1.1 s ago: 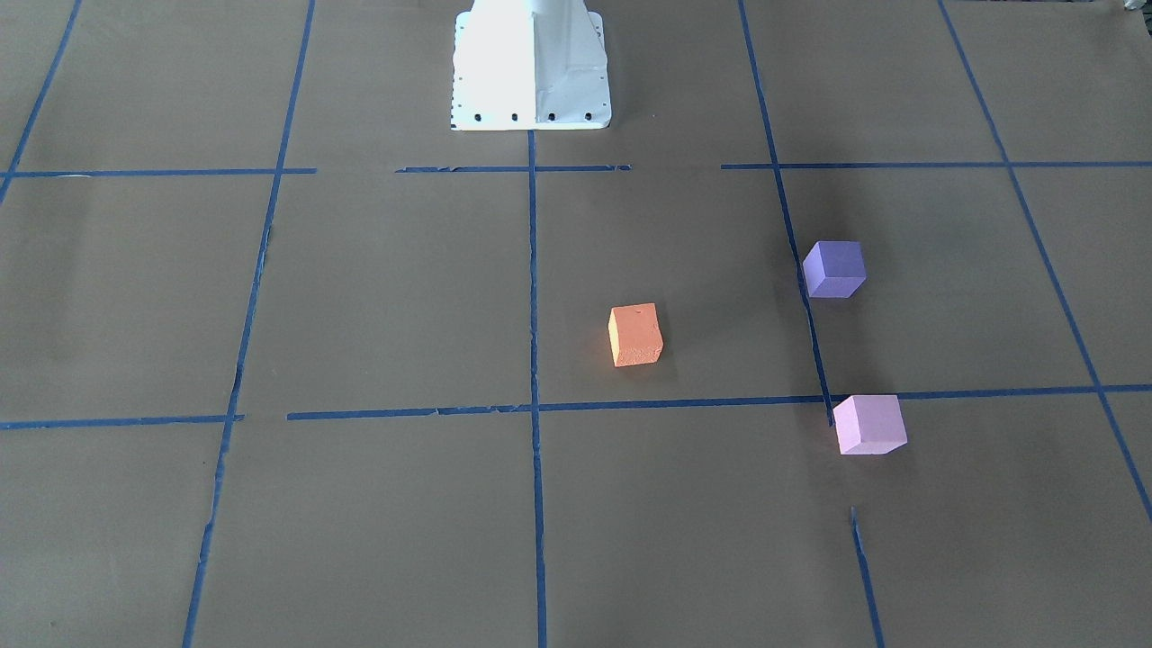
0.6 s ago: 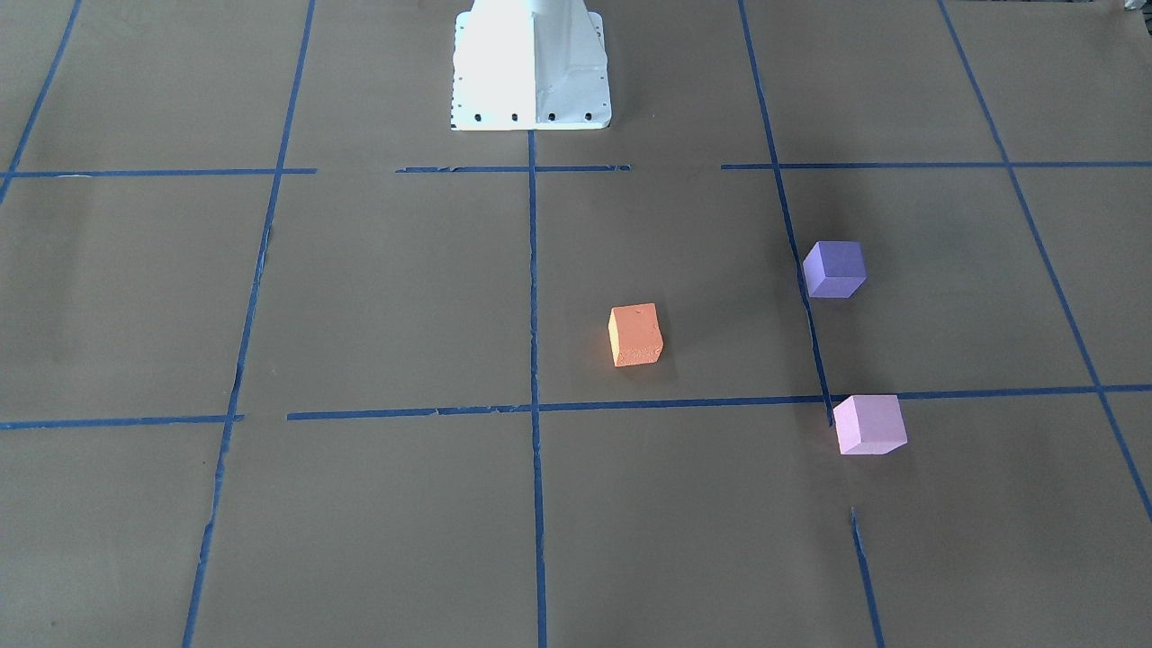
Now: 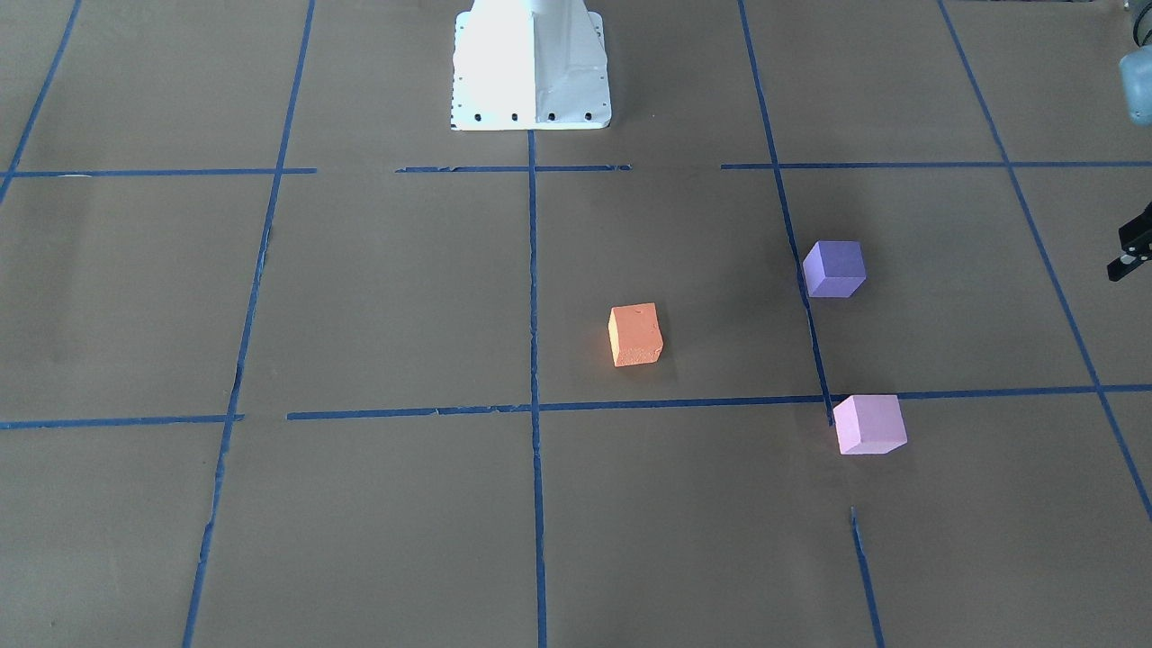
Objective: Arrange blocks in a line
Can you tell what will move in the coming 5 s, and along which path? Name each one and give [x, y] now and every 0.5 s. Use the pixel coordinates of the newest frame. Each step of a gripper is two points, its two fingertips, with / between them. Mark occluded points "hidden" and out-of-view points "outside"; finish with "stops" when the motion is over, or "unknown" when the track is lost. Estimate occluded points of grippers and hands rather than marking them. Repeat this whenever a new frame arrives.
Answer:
orange block: [635, 335] [635, 335] [635, 335] [635, 335] [647, 335] [665, 336] [683, 336] [732, 339] [799, 342] [857, 346] [857, 346]
robot's left gripper: outside/[1112, 278] [971, 325]/[901, 309] [750, 321]/[683, 320] [686, 331]/[621, 336] [666, 324]/[604, 328] [665, 340]/[605, 343] [662, 338]/[625, 339] [797, 355]/[761, 353] [869, 355]/[832, 352] [875, 353]/[828, 350] [925, 349]/[859, 347]

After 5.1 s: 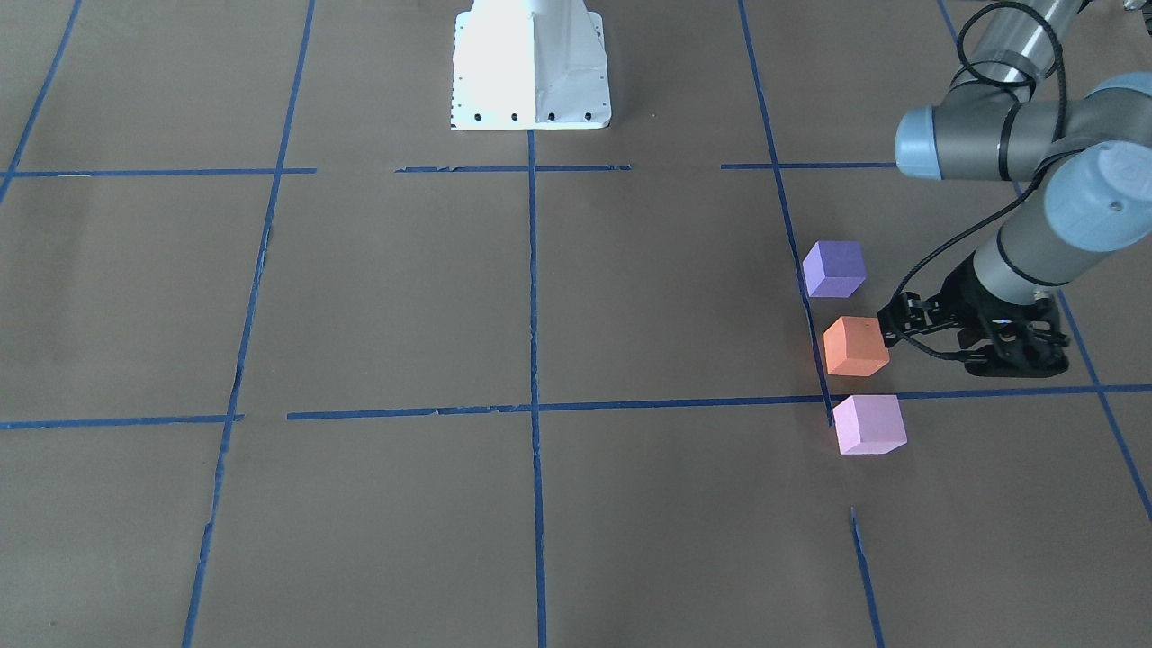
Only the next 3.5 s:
robot's left gripper: [956, 346]/[886, 343] outside/[1088, 304] outside outside outside stops

